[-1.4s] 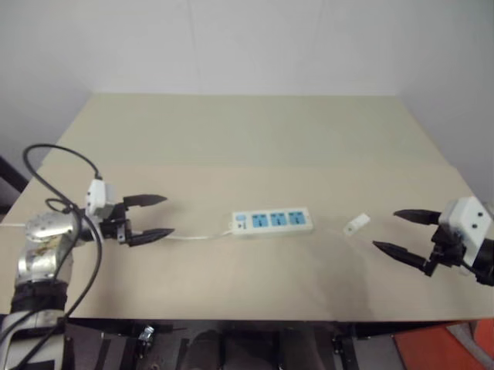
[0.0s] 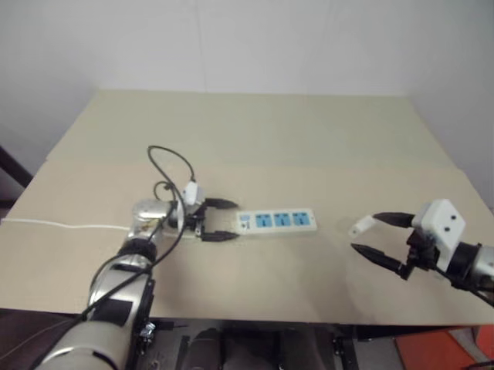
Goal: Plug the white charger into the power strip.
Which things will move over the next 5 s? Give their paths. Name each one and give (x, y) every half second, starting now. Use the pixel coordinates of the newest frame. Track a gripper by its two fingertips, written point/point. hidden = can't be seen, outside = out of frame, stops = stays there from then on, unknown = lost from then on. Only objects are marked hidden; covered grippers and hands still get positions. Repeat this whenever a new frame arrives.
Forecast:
white charger: (361, 226) (361, 226) (361, 226) hidden hidden hidden hidden hidden hidden (286, 175) (260, 201)
left gripper: (239, 205)/(239, 235) (245, 210)/(247, 237) (249, 212)/(251, 237) (249, 213)/(251, 238) (248, 214)/(250, 239) (247, 215)/(249, 240) stops
right gripper: (372, 216)/(350, 244) (373, 213)/(351, 242) (371, 210)/(348, 238) (364, 211)/(353, 238) (355, 212)/(363, 236) (347, 214)/(373, 234) (347, 215)/(372, 235) (352, 219)/(368, 232) (341, 206)/(348, 217) (279, 164)/(276, 179) (253, 191)/(250, 203)

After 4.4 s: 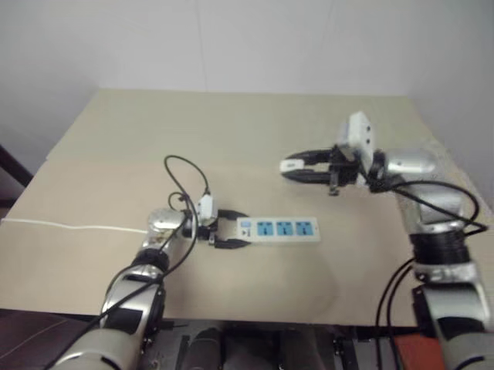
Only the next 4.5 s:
white charger: (292, 170) (265, 195) (258, 209) (262, 212) (264, 215) (264, 218) stops
left gripper: (250, 217)/(252, 243) (248, 217)/(251, 243) (248, 217)/(250, 244) (249, 217)/(249, 244) (249, 218)/(249, 244) (250, 218)/(250, 244) (249, 218)/(250, 244) (249, 218)/(249, 244) (240, 207)/(240, 237) (196, 218)/(199, 251)
right gripper: (284, 159)/(281, 174) (258, 185)/(255, 198) (251, 198)/(248, 210) (255, 201)/(253, 214) (257, 204)/(254, 217) (257, 207)/(256, 220) (258, 209)/(256, 222) (261, 206)/(259, 229) (271, 206)/(267, 237) (335, 216)/(329, 250)

